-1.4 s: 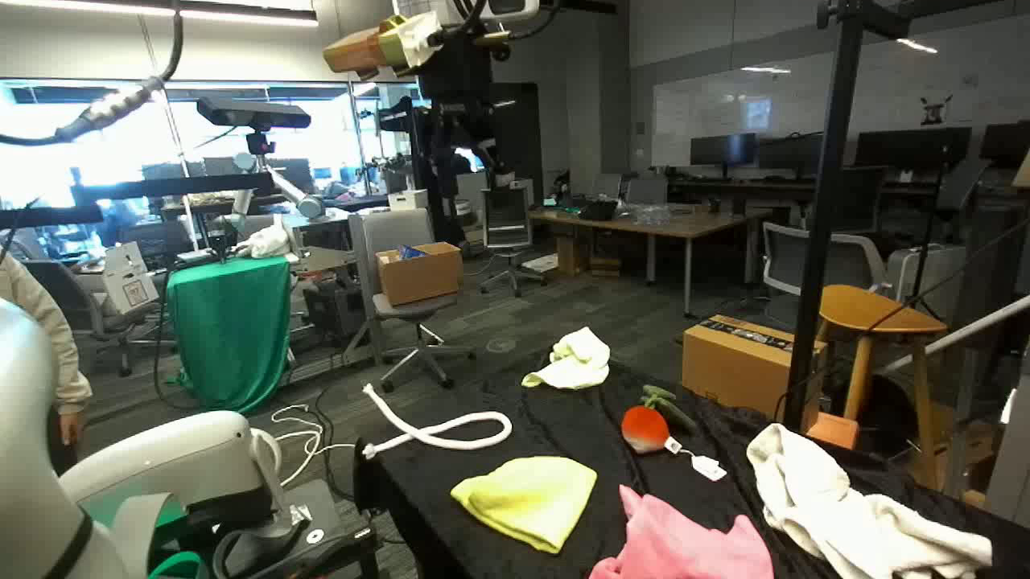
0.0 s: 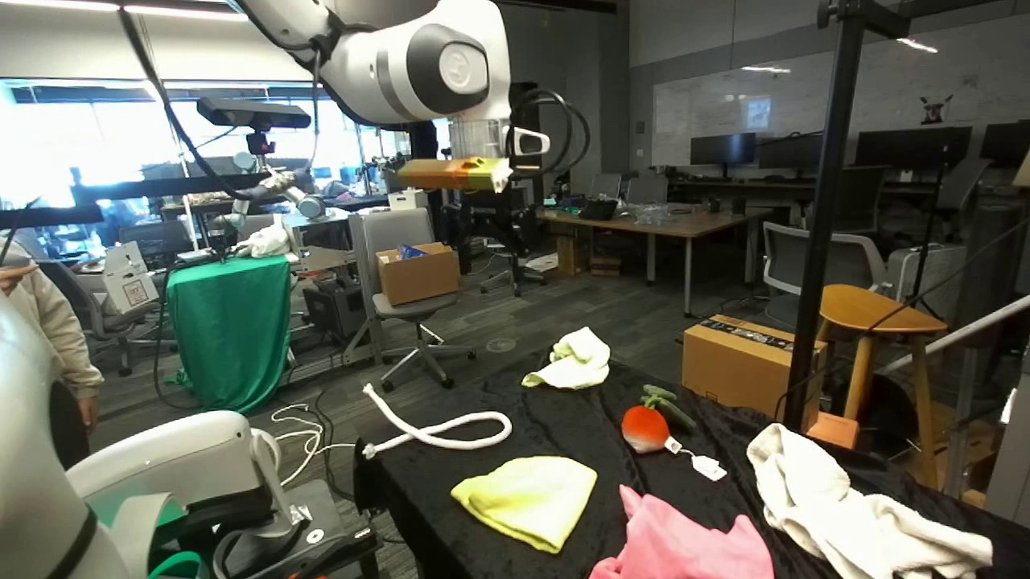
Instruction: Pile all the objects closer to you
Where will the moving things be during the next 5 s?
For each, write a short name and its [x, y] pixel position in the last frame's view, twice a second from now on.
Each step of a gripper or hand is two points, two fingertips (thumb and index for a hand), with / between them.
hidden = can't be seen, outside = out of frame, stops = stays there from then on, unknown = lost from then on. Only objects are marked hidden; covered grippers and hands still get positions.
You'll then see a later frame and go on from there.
gripper: [520, 279]/[470, 273] [518, 322]/[466, 321] [516, 346]/[466, 354] [495, 373]/[450, 385] [453, 380]/[411, 392] [432, 389]/[389, 399] [416, 400]/[374, 409] [410, 407]/[368, 416] [412, 409]/[370, 417] [411, 412]/[376, 418] [402, 416]/[391, 418]

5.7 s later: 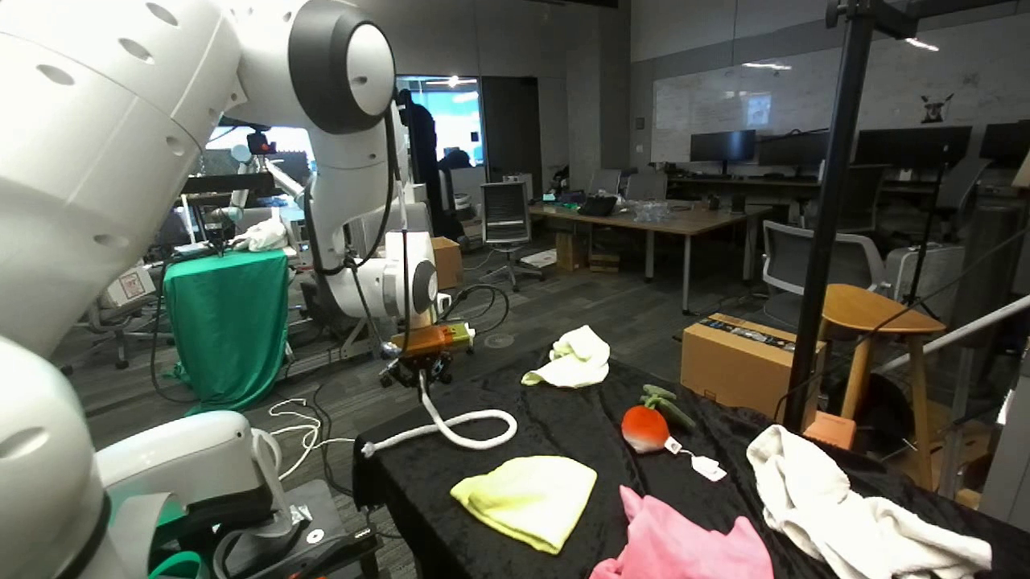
white rope: [451, 425] [468, 399] [507, 356] [553, 303] [600, 269] [644, 277] [673, 309] [666, 371] [638, 449] [616, 477] [590, 483]
gripper: [426, 397]/[421, 398] [461, 332]/[456, 334] [501, 257]/[496, 259] [553, 167]/[547, 169] [619, 114]/[613, 117] [691, 106]/[685, 109] [744, 159]/[739, 163] [739, 276]/[733, 279] [692, 380]/[687, 381] [661, 411]/[656, 411] [631, 385]/[626, 385]

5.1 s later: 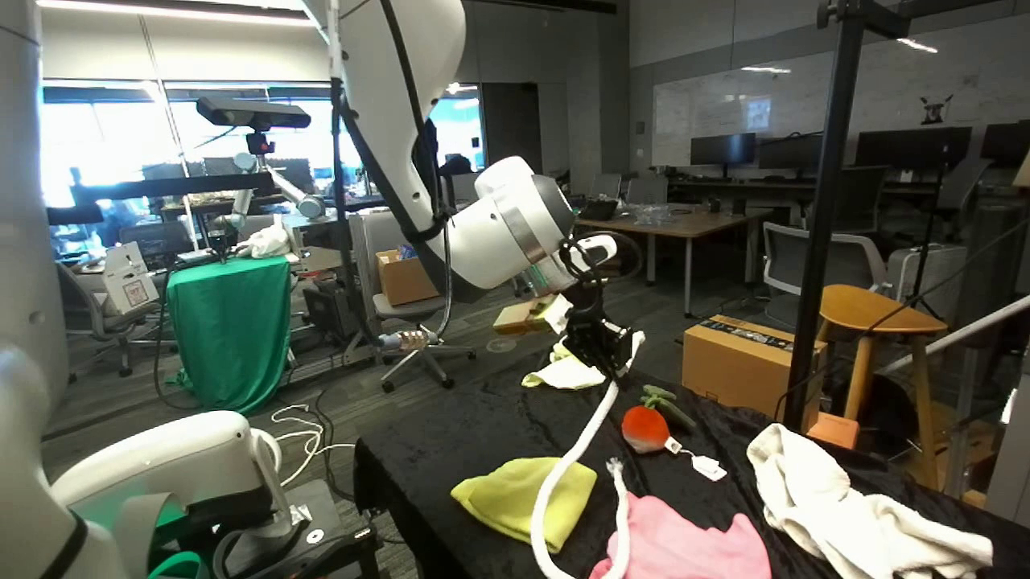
white rope: [583, 484] [596, 501] [609, 517] [619, 532] stops
gripper: [627, 386]/[622, 385] [656, 422]/[651, 421] [697, 495]/[692, 491] [704, 537]/[696, 527] [726, 541]/[697, 504] [762, 468]/[716, 434] [768, 379]/[716, 360] [806, 346]/[748, 330] [865, 401]/[798, 374] [854, 430]/[788, 400] [841, 462]/[778, 430]

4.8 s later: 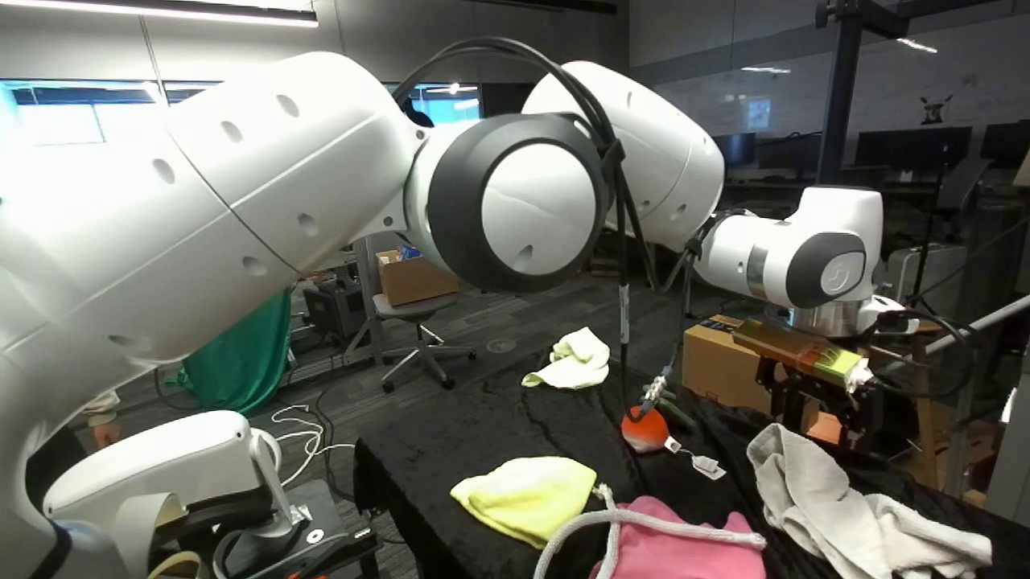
white towel: [850, 513] [850, 513] [850, 514] [850, 516] [850, 518] [851, 518] [851, 502] [841, 462] [782, 422] [728, 411] [686, 415]
gripper: [846, 448]/[782, 417] [843, 474]/[780, 440] [850, 494]/[786, 458] [835, 513]/[773, 475] [828, 511]/[774, 477] [807, 502]/[787, 490] [808, 447]/[802, 444] [825, 387]/[818, 384] [797, 356]/[789, 354] [735, 333]/[728, 331] [706, 340]/[698, 338]

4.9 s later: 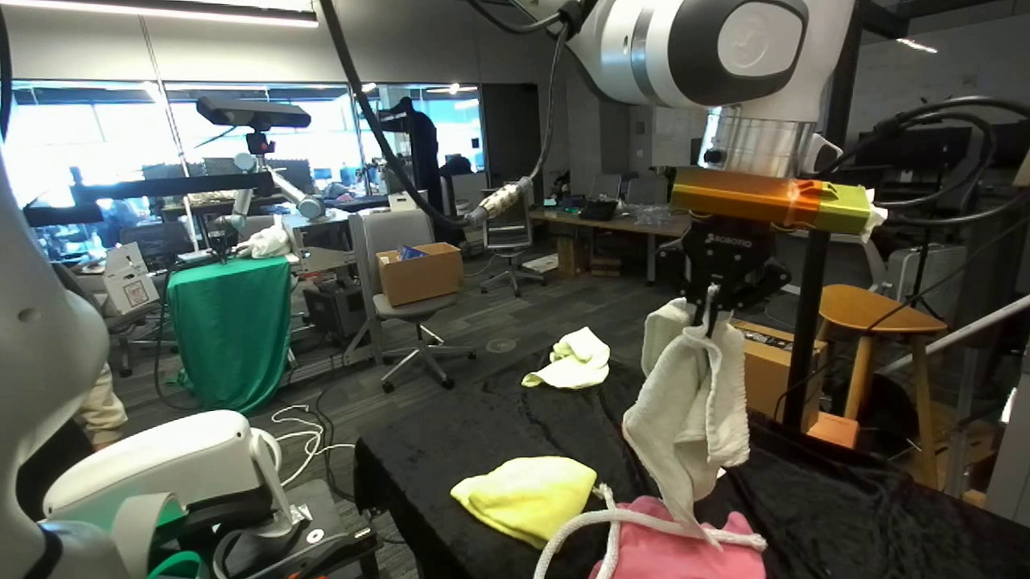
white towel: [687, 410] [680, 451] [690, 510] stops
human hand on the left: outside outside outside outside outside [109, 315]/[151, 322] [117, 325]/[159, 329] [120, 337]/[160, 339] [121, 350]/[158, 350] [123, 362]/[156, 361] [129, 370]/[161, 367]
gripper: [708, 336]/[701, 335] [700, 357]/[679, 352] [731, 365]/[664, 346] [719, 341]/[647, 328] [664, 326]/[605, 321] [621, 308]/[571, 310] [596, 311]/[552, 315] [594, 323]/[552, 326] [594, 338]/[553, 340] [597, 345]/[557, 345] [595, 356]/[558, 356]

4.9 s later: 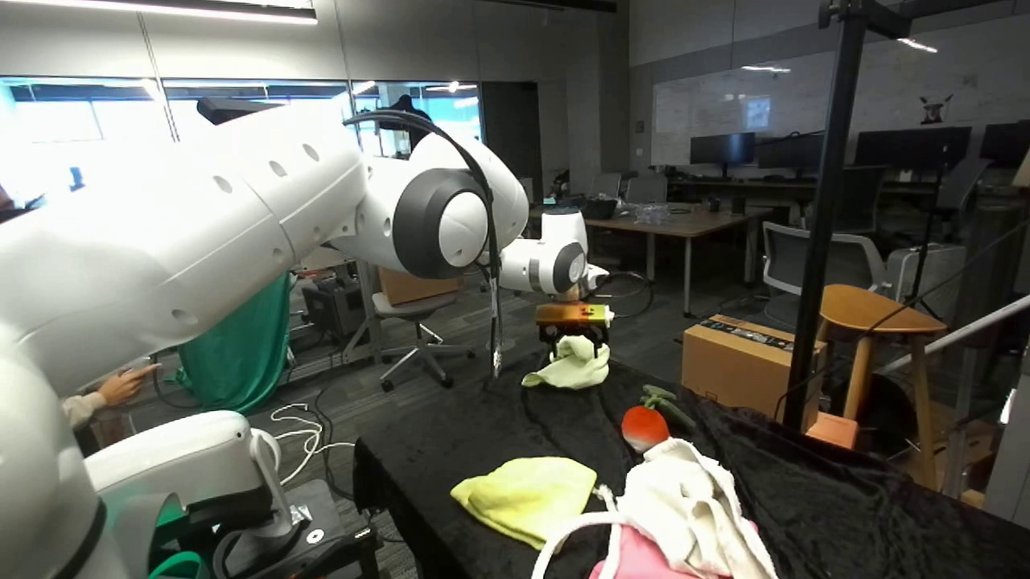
pale green cloth: [573, 362] [573, 362] [573, 362] [573, 364] [573, 365] [573, 366] [576, 359] [616, 332] [691, 280] [704, 264] [707, 277]
human hand on the left: [129, 370]/[161, 367] [131, 372]/[161, 369] [132, 378]/[163, 375] [130, 383]/[160, 381] [128, 387]/[157, 385] [126, 391]/[154, 388] outside outside outside outside outside
gripper: [596, 355]/[558, 355] [591, 356]/[555, 356] [598, 356]/[563, 354] [599, 360]/[567, 358] [592, 361]/[581, 361] [591, 360]/[588, 360] [613, 329]/[611, 329] [661, 264]/[659, 264] [703, 199]/[700, 199] [719, 159]/[716, 160] [721, 156]/[718, 156]

